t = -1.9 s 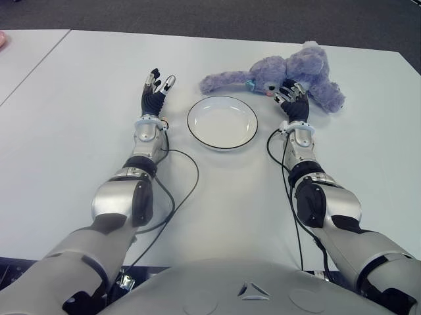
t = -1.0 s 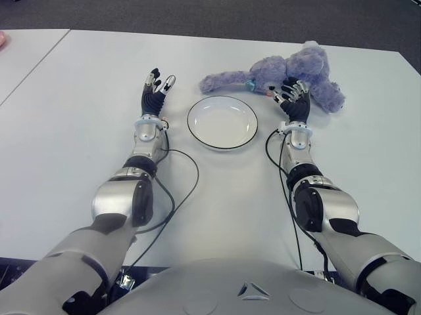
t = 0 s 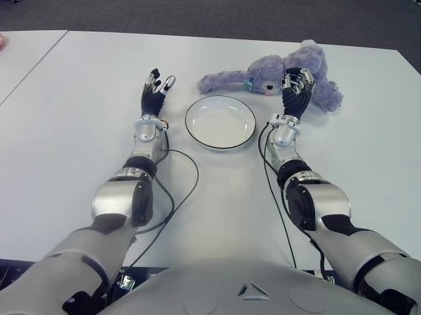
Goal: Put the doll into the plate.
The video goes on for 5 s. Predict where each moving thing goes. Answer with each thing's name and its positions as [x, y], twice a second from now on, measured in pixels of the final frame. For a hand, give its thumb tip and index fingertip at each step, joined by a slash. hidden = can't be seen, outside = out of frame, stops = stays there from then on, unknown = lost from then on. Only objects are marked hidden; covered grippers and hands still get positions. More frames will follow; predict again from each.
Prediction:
right robot hand: [287, 75]/[288, 70] [294, 73]/[297, 67] [306, 68]/[310, 59] [325, 54]/[328, 44] [336, 42]/[334, 35] [337, 44]/[334, 39] [331, 56]/[336, 44] [323, 70]/[342, 47] [314, 81]/[344, 50] [308, 84]/[339, 54] [306, 87]/[334, 55]

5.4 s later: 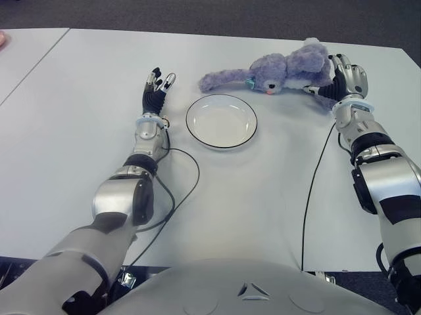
purple plush rabbit doll: [287, 76] [284, 75] [278, 71] [275, 68] [275, 69] [276, 69] [276, 70] [259, 70] [247, 75] stops
right robot hand: [305, 89]/[330, 56] [300, 90]/[324, 58] [294, 89]/[315, 58] [287, 88]/[304, 64] [286, 90]/[299, 70] [287, 93]/[299, 76] [287, 98]/[298, 81] [268, 111]/[280, 89] [254, 139]/[251, 104] [255, 145]/[251, 108] [255, 148]/[250, 110]

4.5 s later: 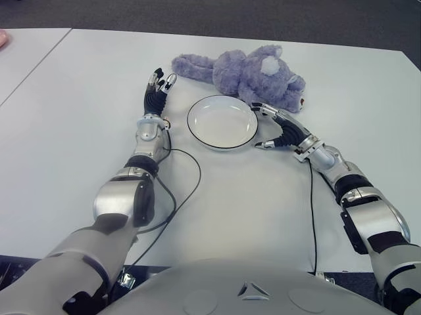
white plate with dark rim: [222, 122] [222, 122] [221, 121] [219, 117] [217, 112] [218, 117] stops
right robot hand: [255, 145]/[251, 108] [255, 148]/[250, 110] [255, 146]/[249, 109] [253, 124]/[252, 97] [252, 107]/[258, 89] [245, 109]/[257, 98] [240, 112]/[255, 102] [243, 106]/[258, 87] [249, 94]/[265, 60] [259, 79]/[279, 32] [269, 68]/[287, 25]

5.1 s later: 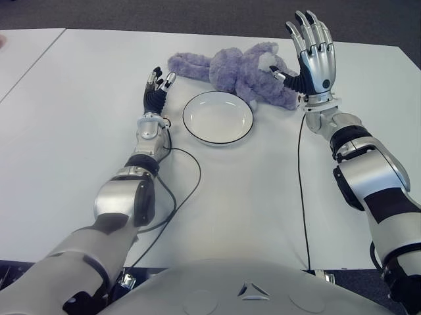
right robot hand: [270, 67]/[287, 24] [274, 69]/[290, 28] [271, 75]/[280, 40] [271, 71]/[276, 43] [269, 71]/[273, 43] [267, 71]/[269, 44] [262, 73]/[263, 47] [257, 77]/[256, 53] [249, 86]/[254, 57] [244, 92]/[254, 59] [246, 91]/[254, 59]

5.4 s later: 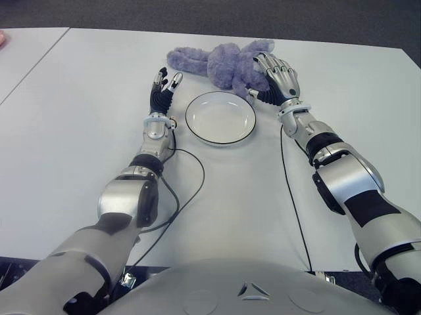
purple plush rabbit doll: [242, 68] [244, 68] [245, 68] [245, 68] [245, 68] [245, 67] [240, 70] [238, 79] [252, 75] [263, 68] [263, 62]
right robot hand: [247, 90]/[255, 58] [252, 86]/[261, 53] [259, 78]/[271, 43] [260, 80]/[272, 45] [261, 80]/[273, 44] [263, 79]/[274, 46] [262, 70]/[275, 52] [262, 67]/[276, 57] [277, 63]/[290, 53] [291, 50]/[306, 46] [290, 42]/[305, 35]

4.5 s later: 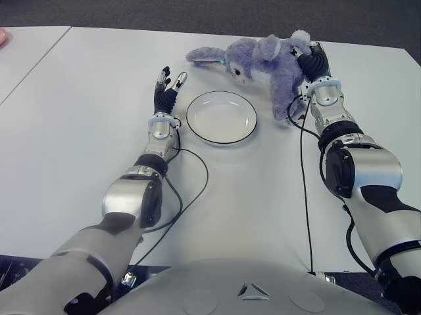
purple plush rabbit doll: [264, 68] [263, 62] [261, 57] [256, 54] [252, 51] [246, 46] [237, 44] [226, 46] [213, 61] [208, 82] [207, 95]
left robot hand: [185, 73]/[165, 69] [179, 71]/[161, 69] [172, 70]/[156, 69] [161, 68]/[148, 69] [151, 66]/[142, 69] [150, 66]/[142, 69] stops
right robot hand: [292, 49]/[307, 45] [290, 42]/[305, 34] [287, 35]/[301, 24] [279, 32]/[295, 18] [273, 28]/[289, 12] [270, 25]/[286, 9] [264, 24]/[281, 7] [256, 28]/[273, 9] [242, 44]/[257, 23] [231, 70]/[242, 51] [226, 84]/[235, 66]

